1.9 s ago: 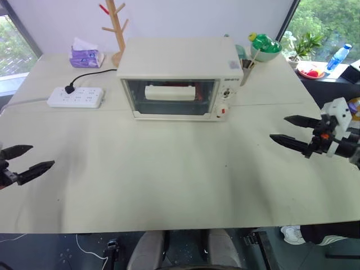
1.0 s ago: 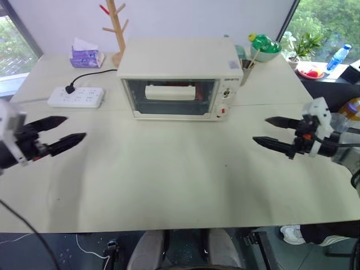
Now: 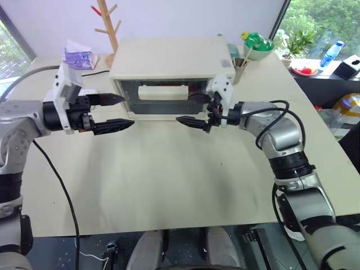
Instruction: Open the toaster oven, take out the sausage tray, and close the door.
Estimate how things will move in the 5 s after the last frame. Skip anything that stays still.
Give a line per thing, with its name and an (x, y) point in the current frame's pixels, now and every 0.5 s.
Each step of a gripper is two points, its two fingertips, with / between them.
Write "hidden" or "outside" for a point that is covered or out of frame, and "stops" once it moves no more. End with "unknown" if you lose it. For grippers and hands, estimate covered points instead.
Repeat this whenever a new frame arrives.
glass oven door with white handle: (164, 98) (163, 99) (162, 105) (162, 111) (162, 115) (164, 118) (166, 125) (174, 133) (173, 137) stops
metal baking tray: (165, 92) (164, 92) (163, 92) (163, 92) (164, 92) (165, 92) (168, 92) (174, 91) (173, 91) stops
red sausage: (170, 86) (169, 86) (169, 86) (169, 86) (170, 86) (171, 86) (173, 86) (179, 86) (178, 86) stops
red sausage: (192, 91) (191, 91) (191, 90) (191, 90) (192, 90) (192, 90) (195, 90) (200, 90) stops
left gripper: (126, 100)/(135, 122) (114, 96)/(125, 116) (124, 95)/(130, 107) (135, 93)/(134, 98) (139, 101)/(138, 104) (142, 106)/(140, 109) (145, 116)/(143, 119) (150, 128)/(149, 130) (150, 132)/(149, 134) (126, 117)/(137, 131) (107, 103)/(122, 119)
right gripper: (188, 97)/(175, 118) (182, 99)/(169, 120) (181, 107)/(168, 129) (179, 115)/(167, 138) (191, 121)/(179, 144) (210, 128)/(200, 152) (231, 119)/(219, 141) (232, 116)/(220, 136) (231, 114)/(219, 134) (231, 112)/(218, 132) (228, 107)/(214, 128)

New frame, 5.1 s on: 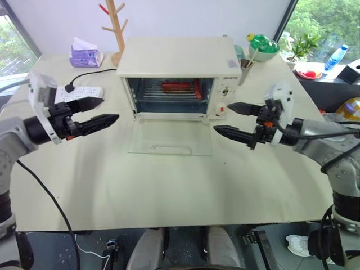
glass oven door with white handle: (170, 137) (168, 137) (166, 137) (161, 138) (157, 138) (155, 138) stops
metal baking tray: (170, 91) (167, 91) (165, 91) (159, 92) (155, 92) (152, 92) stops
red sausage: (175, 85) (172, 86) (170, 86) (164, 86) (160, 86) (157, 86) (156, 86) stops
red sausage: (197, 89) (193, 89) (192, 89) (186, 88) (182, 88) (179, 87) stops
left gripper: (104, 100)/(119, 116) (110, 101)/(126, 116) (112, 100)/(129, 116) (116, 98)/(133, 113) (118, 101)/(133, 115) (118, 102)/(134, 114) (118, 96)/(130, 108) (122, 92)/(134, 105) stops
right gripper: (227, 106)/(213, 127) (192, 93)/(179, 115) (169, 92)/(165, 109) (167, 89)/(164, 106) (168, 91)/(164, 105) (165, 95)/(164, 101) (164, 96)/(163, 101) (158, 100)/(159, 103) (156, 96)/(156, 105) (156, 91)/(156, 105) (159, 97)/(159, 102)

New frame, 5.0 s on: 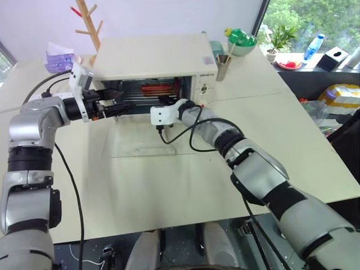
glass oven door with white handle: (153, 138) (153, 138) (153, 138) (154, 139) (155, 139) (155, 139) (157, 138) (163, 139) stops
metal baking tray: (150, 93) (150, 93) (150, 94) (151, 100) (152, 110) (157, 121) (163, 132) (164, 145) (165, 150) (166, 151) (156, 150)
red sausage: (155, 88) (155, 88) (155, 89) (157, 97) (159, 106) (163, 116) (169, 125) (168, 136) (169, 140) (171, 142) (164, 143)
red sausage: (177, 88) (177, 88) (177, 89) (179, 96) (182, 105) (188, 115) (196, 122) (197, 129) (198, 133) (198, 133) (187, 130)
left gripper: (124, 93)/(136, 105) (125, 91)/(137, 104) (124, 90)/(136, 103) (126, 90)/(137, 104) (126, 94)/(137, 107) (119, 105)/(126, 120) (108, 128)/(111, 139) (130, 152)/(126, 156) (148, 150)/(142, 156) (150, 152)/(147, 157) (143, 152)/(140, 157)
right gripper: (159, 97)/(159, 102) (157, 99)/(158, 102) (157, 100)/(158, 103) (159, 108)/(159, 112) (161, 119)/(163, 123) (167, 130)/(170, 135) (176, 139)/(179, 144) (178, 150)/(181, 154) (179, 154)/(182, 158) (181, 152)/(185, 161) (194, 145)/(196, 163)

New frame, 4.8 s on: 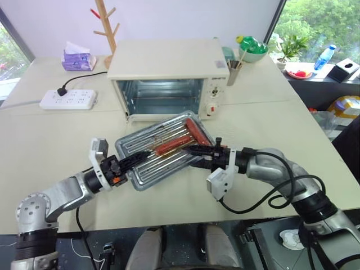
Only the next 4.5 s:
glass oven door with white handle: (165, 138) (164, 138) (167, 137) (168, 137) (164, 133) (163, 112) (163, 99) stops
metal baking tray: (166, 150) (142, 148) (78, 150) (39, 155) (39, 151) (55, 149) (93, 158) (135, 163) (165, 160) (172, 161)
red sausage: (173, 145) (151, 141) (85, 141) (44, 145) (44, 141) (60, 139) (113, 153) (162, 167) (187, 170) (192, 168)
red sausage: (197, 133) (172, 126) (96, 119) (51, 122) (51, 119) (72, 120) (121, 134) (166, 148) (195, 152) (203, 156)
left gripper: (151, 152)/(148, 157) (132, 152)/(129, 157) (71, 164)/(71, 169) (34, 169)/(36, 174) (33, 164)/(36, 169) (50, 161)/(51, 166) (84, 164)/(82, 169) (121, 164)/(117, 168) (147, 156)/(144, 160) (155, 149)/(151, 153)
right gripper: (183, 148)/(189, 164) (210, 139)/(205, 162) (226, 124)/(217, 136) (212, 137)/(210, 140) (204, 132)/(201, 135) (205, 135)/(200, 146) (227, 145)/(223, 167) (246, 152)/(243, 177) (254, 154)/(248, 180) (254, 156)/(245, 180)

